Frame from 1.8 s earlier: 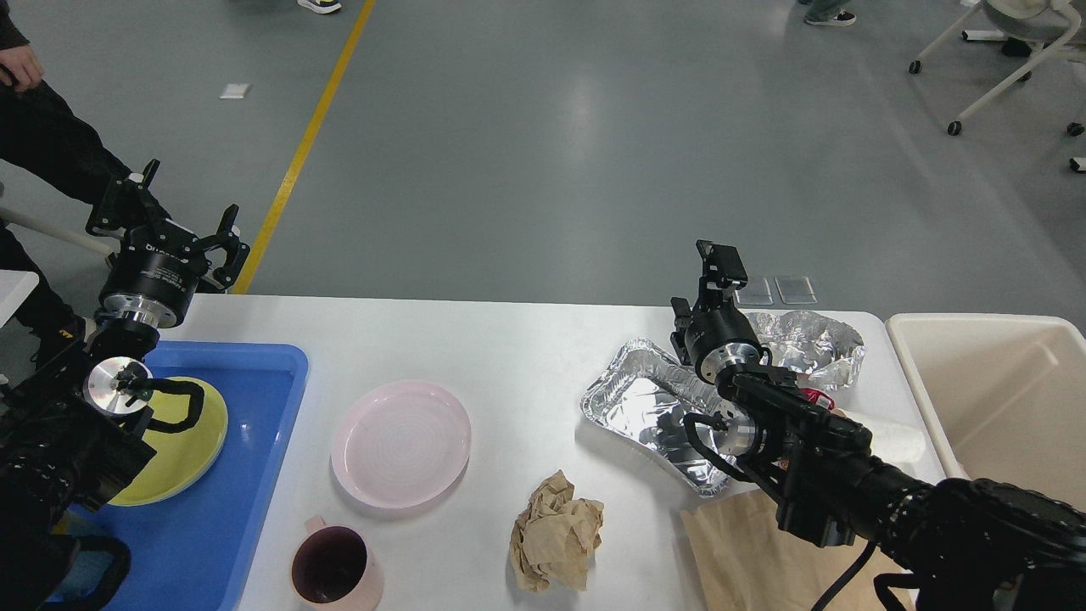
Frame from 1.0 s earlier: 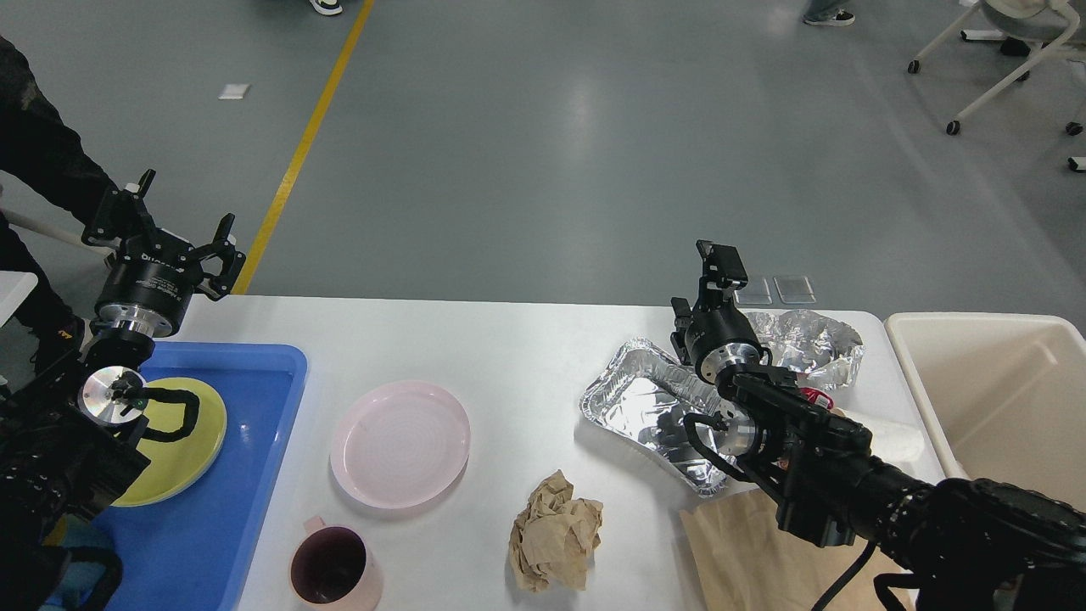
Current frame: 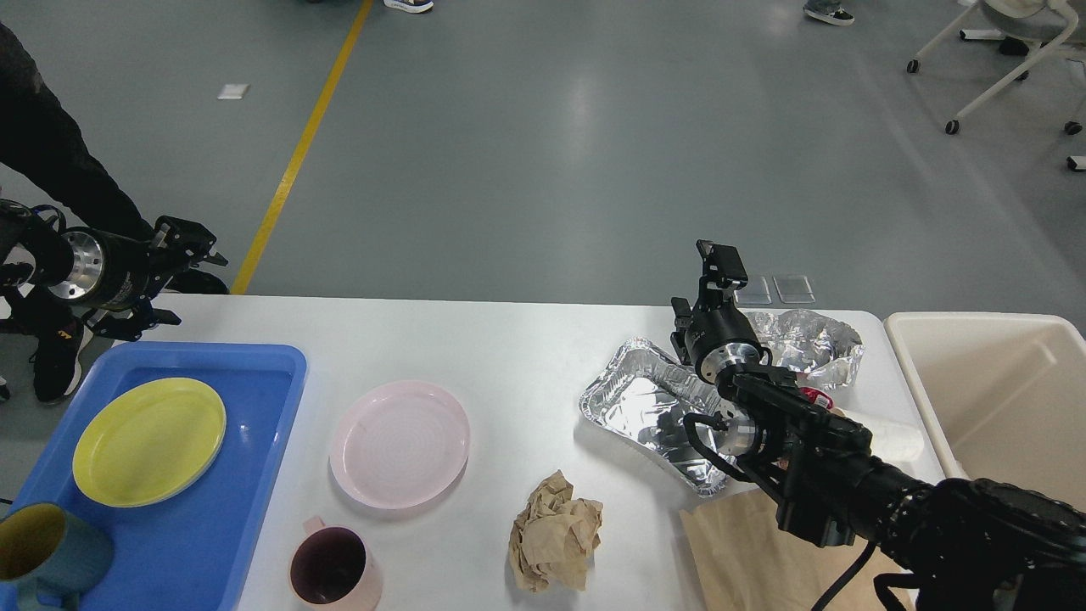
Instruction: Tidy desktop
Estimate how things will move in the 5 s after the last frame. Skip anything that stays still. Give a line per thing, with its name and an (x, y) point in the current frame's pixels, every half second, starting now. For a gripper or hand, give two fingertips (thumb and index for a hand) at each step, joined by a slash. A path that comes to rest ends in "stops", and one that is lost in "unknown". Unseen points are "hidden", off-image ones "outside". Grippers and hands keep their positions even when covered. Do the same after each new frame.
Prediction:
pink mug: (336, 569) (336, 569) (336, 569) (336, 569) (336, 569) (336, 569) (338, 550) (340, 525) (248, 508) (149, 513) (154, 538)
hand on the right: outside outside (73, 39)/(105, 36) (71, 63)/(105, 62) (68, 73)/(100, 69) stops
robot's left gripper: (215, 258)/(175, 312) (215, 287)/(141, 310) (215, 395)/(131, 389) (227, 490)/(141, 475) (308, 557)/(231, 540) (316, 564)/(263, 550) (295, 567)/(295, 567) (303, 530)/(303, 530) (234, 470)/(234, 470) (95, 518)/(95, 518) (106, 546)/(93, 549)

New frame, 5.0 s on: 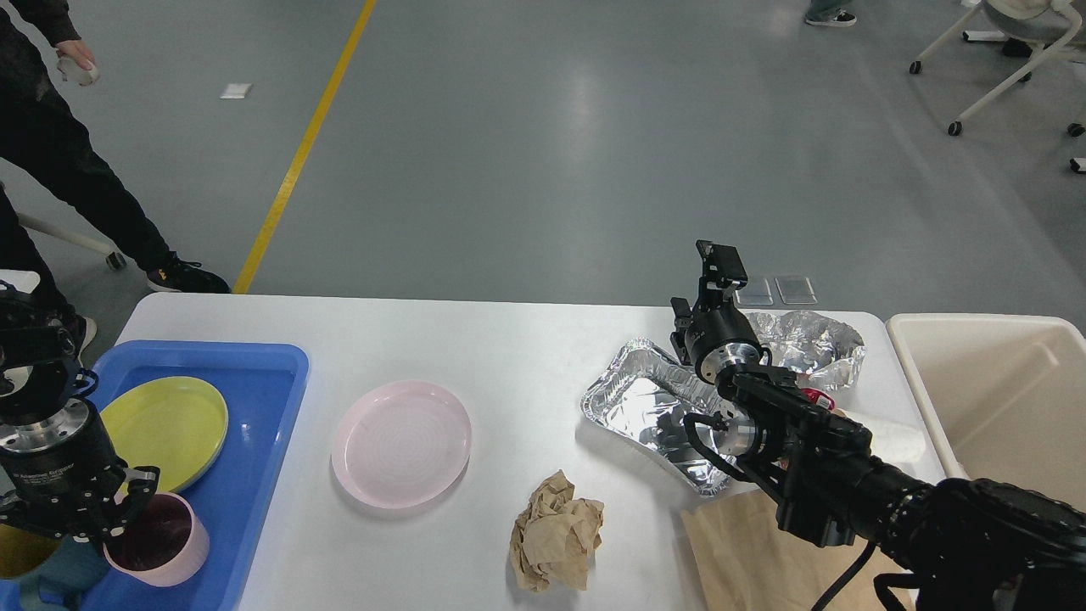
hand on the right: (65, 76)/(93, 71) (63, 78)/(93, 73) (63, 76)/(93, 71) outside (42, 46)/(66, 71) outside outside outside outside outside outside
robot's left gripper: (112, 546)/(95, 549) (146, 532)/(61, 546) (168, 368)/(79, 360) (298, 262)/(216, 252) (417, 404)/(347, 391) (489, 499)/(425, 482) (529, 500)/(466, 487) (550, 504)/(487, 493) (422, 478)/(356, 466) (355, 462)/(288, 463) (345, 442)/(281, 445)

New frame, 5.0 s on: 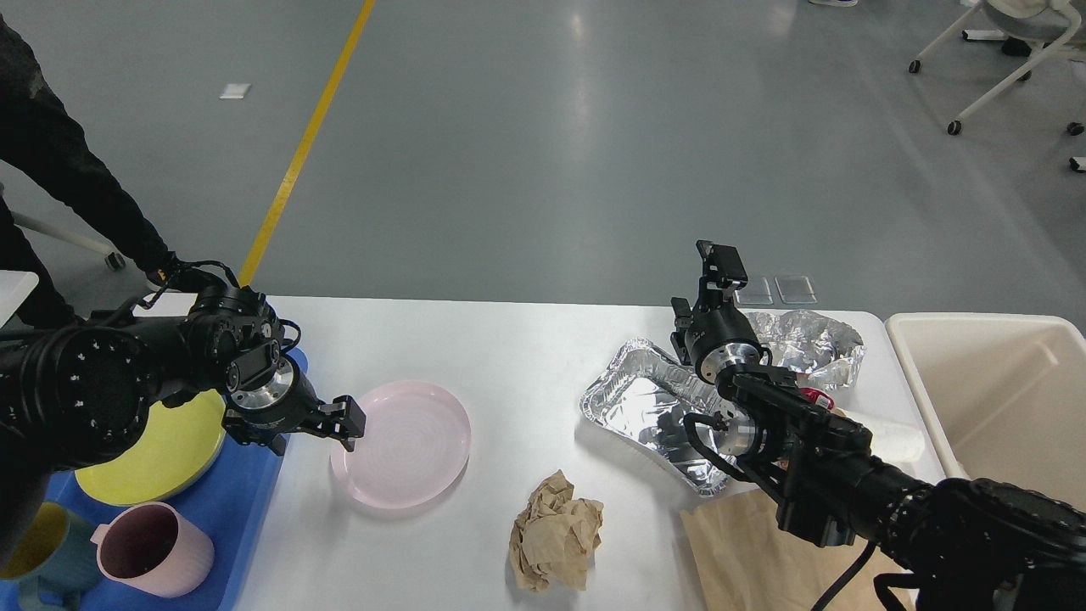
pink plate: (402, 445) (402, 445) (402, 445) (401, 449) (404, 488) (389, 454) (376, 325) (290, 258) (163, 338) (130, 408) (146, 436)
robot's left gripper: (346, 441)/(282, 444) (354, 446)/(302, 448) (351, 462)/(313, 464) (344, 479)/(328, 480) (334, 487)/(334, 487) (323, 456)/(323, 456) (300, 325)/(300, 325) (217, 229)/(217, 229) (65, 364)/(65, 364) (34, 433)/(34, 433) (55, 439)/(39, 447)

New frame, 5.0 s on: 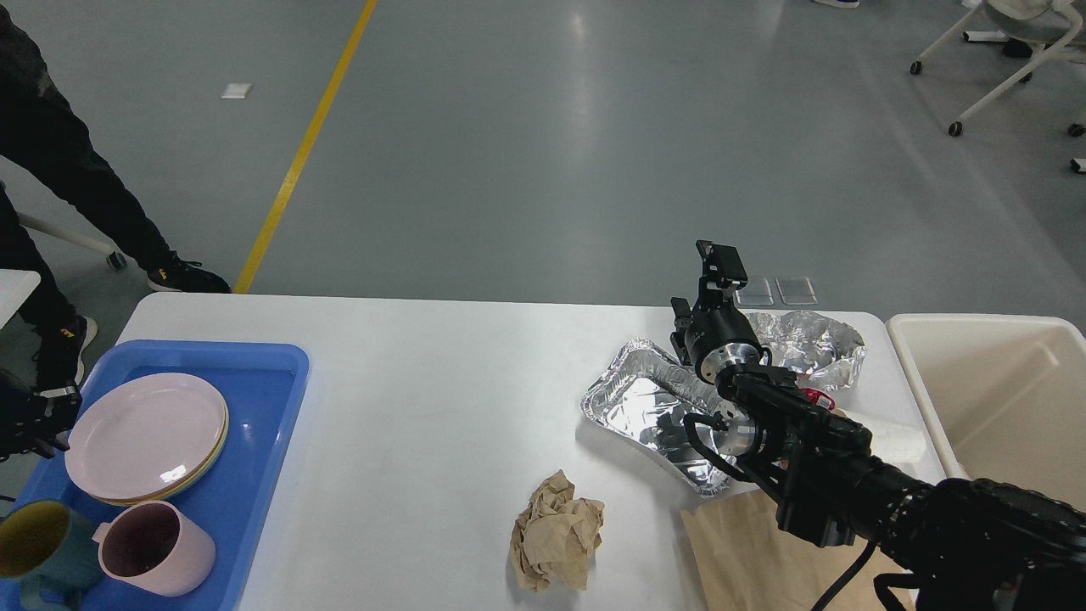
robot's left gripper: (54, 439)/(39, 446) (79, 375)/(9, 414) (124, 274)/(94, 329) (111, 211)/(138, 269) (14, 170)/(83, 221) outside/(42, 216) (63, 173)/(130, 221) (129, 184)/(189, 230) (150, 223)/(206, 266) (137, 215)/(197, 256) (137, 215)/(197, 256)

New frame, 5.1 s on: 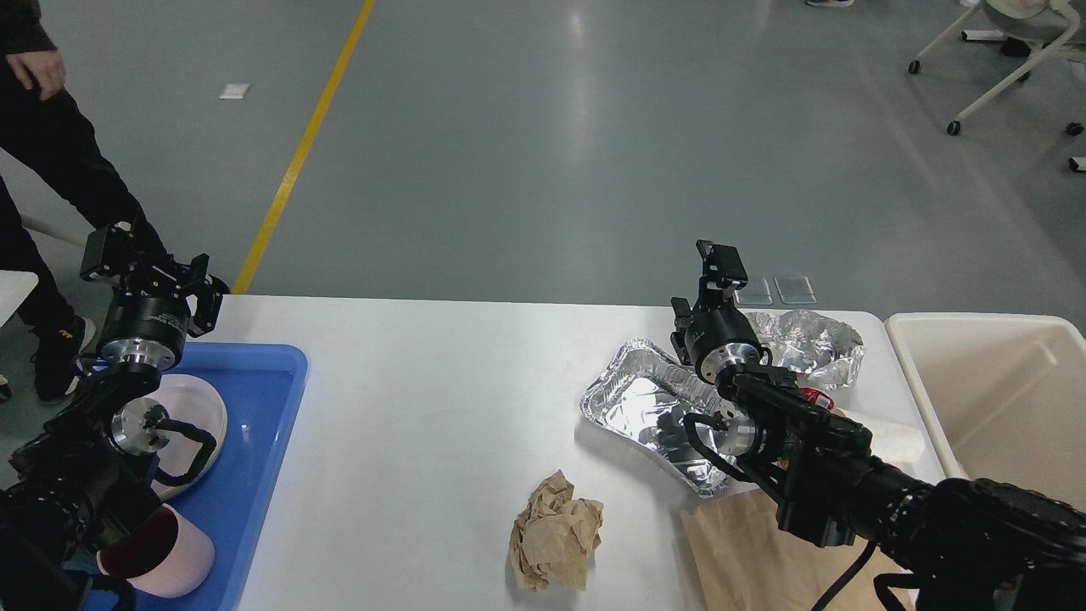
hand on the left: (29, 87)/(46, 98) outside (39, 163)/(42, 178) (39, 141)/(41, 156) (61, 122)/(64, 136) (71, 78)/(69, 91) (71, 69)/(61, 81) (42, 51)/(51, 65) outside outside outside
hand on the right: outside (137, 14)/(153, 24) (156, 61)/(168, 66) (211, 83)/(223, 90) (259, 99)/(271, 107) (281, 115)/(291, 120) (213, 106)/(225, 107) (177, 82)/(189, 85) (162, 93)/(175, 96) (182, 97)/(195, 101) (183, 100)/(195, 103)
robot's right gripper: (697, 240)/(675, 293) (697, 232)/(674, 285) (708, 210)/(685, 264) (751, 219)/(727, 272) (752, 233)/(729, 286) (778, 224)/(754, 277) (781, 176)/(766, 232) (677, 287)/(727, 318) (678, 366)/(748, 372) (715, 350)/(795, 339) (707, 431)/(774, 438)

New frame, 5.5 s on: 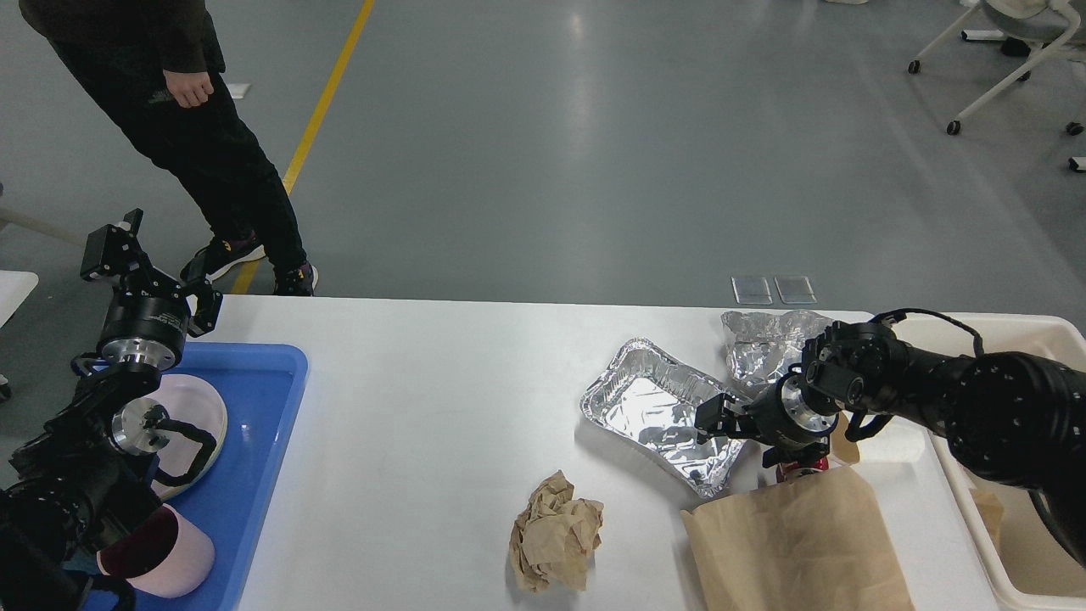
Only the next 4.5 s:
rectangular foil tray: (672, 416) (672, 416) (637, 400) (673, 215) (831, 216) (916, 328) (994, 445) (974, 474) stops
robot's right gripper: (703, 441)/(762, 461) (721, 467)/(721, 467) (696, 436)/(696, 436) (735, 275)/(735, 275) (872, 271)/(872, 271) (1024, 371)/(1024, 371) (1082, 417)/outside (931, 303)/(987, 346) (645, 247)/(711, 258) (593, 289)/(674, 292)

